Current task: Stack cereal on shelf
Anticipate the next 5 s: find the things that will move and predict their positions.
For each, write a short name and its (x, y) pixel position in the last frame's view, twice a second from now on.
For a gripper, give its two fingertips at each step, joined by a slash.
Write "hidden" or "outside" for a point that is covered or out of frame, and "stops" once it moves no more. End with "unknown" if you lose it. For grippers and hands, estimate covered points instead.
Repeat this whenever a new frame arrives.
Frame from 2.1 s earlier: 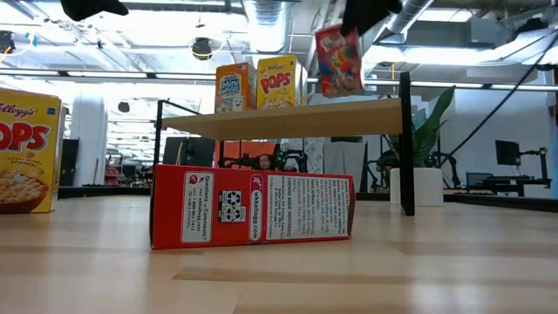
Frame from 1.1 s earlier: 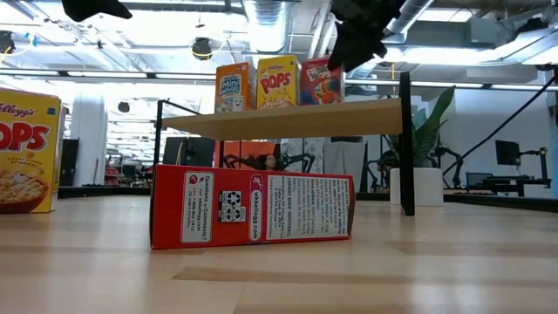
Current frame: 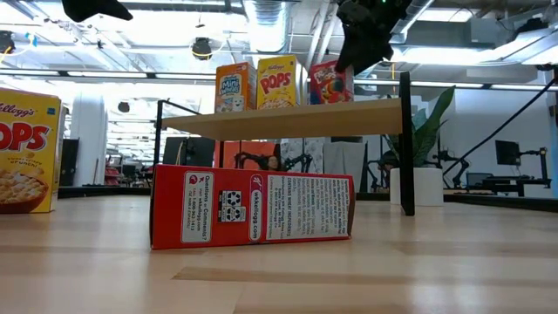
robot's right gripper: (335, 71)/(345, 79) (333, 69)/(342, 77) (343, 50)/(352, 61) (361, 43)/(363, 46) (357, 70)/(357, 70) (351, 75)/(351, 75) (353, 71)/(354, 72) (360, 46)/(361, 47) (348, 73)/(349, 74) (351, 79)/(352, 79) (351, 79)/(352, 80)

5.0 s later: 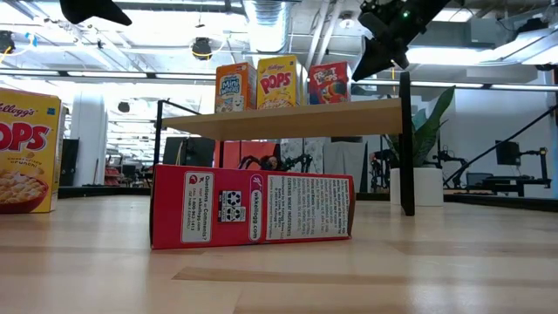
red Froot Loops box: hidden hidden hidden hidden hidden hidden hidden (7, 134) (33, 136) (78, 142) (120, 142)
robot's left gripper: (133, 17)/outside (125, 15)/outside (82, 10)/outside outside outside outside outside outside (35, 181)/outside (86, 176)/(30, 215) (129, 178)/(84, 217)
robot's right gripper: (351, 79)/(352, 80) outside outside outside outside outside outside outside outside outside outside

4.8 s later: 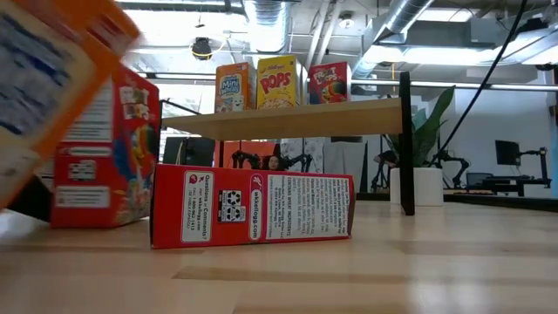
red Froot Loops box: (106, 146) (139, 136) (162, 136) (177, 141) (183, 142) (186, 142) (187, 142) (187, 144) (189, 143) stops
orange Mini-Wheats box: (37, 87) (98, 189) (122, 230) stops
robot's left gripper: (116, 174)/(71, 213) (137, 179)/(88, 221) (172, 184)/(126, 224) (160, 185)/(119, 221) (160, 179)/(122, 214) stops
robot's right gripper: outside outside outside/(208, 5) (211, 50)/(194, 62) (207, 47)/(195, 66) (204, 50)/(195, 69) (201, 57)/(190, 78) (205, 96)/(192, 114) (214, 81)/(201, 100) (214, 85)/(203, 103) (212, 90)/(206, 101)

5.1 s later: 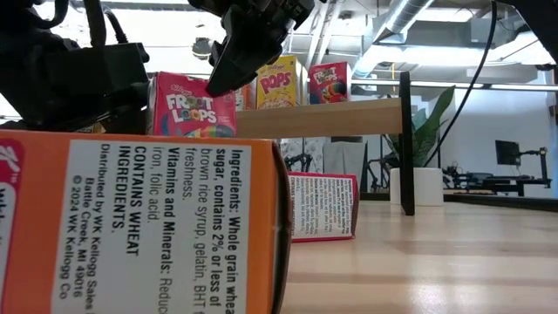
red Froot Loops box: (192, 140) (243, 66) (313, 37) (326, 64) (326, 76) (323, 78) (327, 79) (337, 80) (343, 80) stops
robot's left gripper: (156, 178)/(119, 213) (153, 112)/(123, 135) (143, 18)/outside (141, 10)/outside (140, 10)/outside (140, 10)/outside (140, 10)/outside (140, 10)/outside (140, 10)/outside (141, 10)/outside (144, 9)/outside
robot's right gripper: (212, 90)/(206, 99) (253, 17)/(250, 35) outside/(333, 0) (330, 37)/(335, 44) (327, 37)/(333, 45) (329, 46)/(335, 53) (327, 46)/(333, 53) (327, 47)/(336, 56) (328, 44)/(337, 52) (370, 6)/(374, 11) (378, 54)/(379, 55)

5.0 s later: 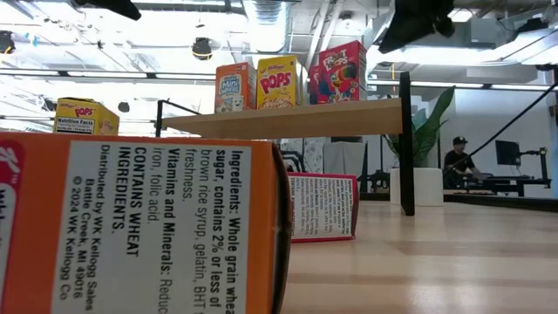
red Froot Loops box: (343, 80) (336, 82) (330, 84) (326, 85) (322, 85) stops
robot's right gripper: (378, 54)/(379, 55) (357, 69)/(359, 71) (349, 73)/(350, 74) (343, 75)/(344, 76) (345, 61)/(346, 63) (350, 65)/(351, 66) (350, 74)/(350, 74) (346, 71)/(347, 71) (347, 73)/(349, 74) (345, 72)/(346, 72) (348, 68)/(349, 68)

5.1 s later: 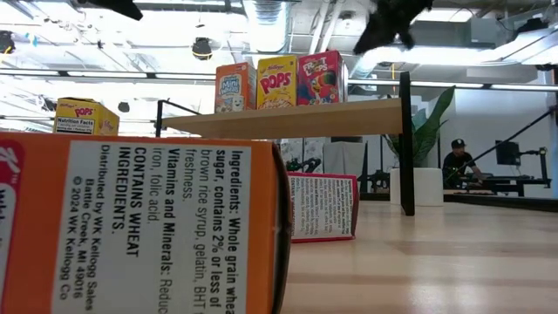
orange Mini-Wheats box: (122, 230) (122, 230) (122, 230) (122, 230) (122, 230) (122, 230) (122, 230) (122, 230) (110, 231) (101, 232) (101, 232)
red Kellogg's cereal box: (255, 207) (255, 207) (255, 207) (255, 207) (255, 207) (255, 207) (255, 207) (255, 207) (258, 196) (194, 172) (244, 212)
robot's left gripper: (145, 9)/outside (102, 10)/outside (105, 2)/outside (125, 67)/(120, 56) (207, 107)/(207, 107) (180, 141)/(180, 141) (141, 145)/(141, 145) (184, 130)/(184, 130) (166, 184)/(166, 184) (148, 211)/(148, 211) (162, 197)/(162, 197)
robot's right gripper: (352, 51)/(353, 52) outside outside/(339, 18) outside/(369, 13) (390, 23)/(392, 29) (384, 34)/(387, 41) (368, 50)/(370, 53) (364, 52)/(367, 56) (368, 56)/(372, 61) (371, 59)/(373, 63) (349, 100)/(352, 105)

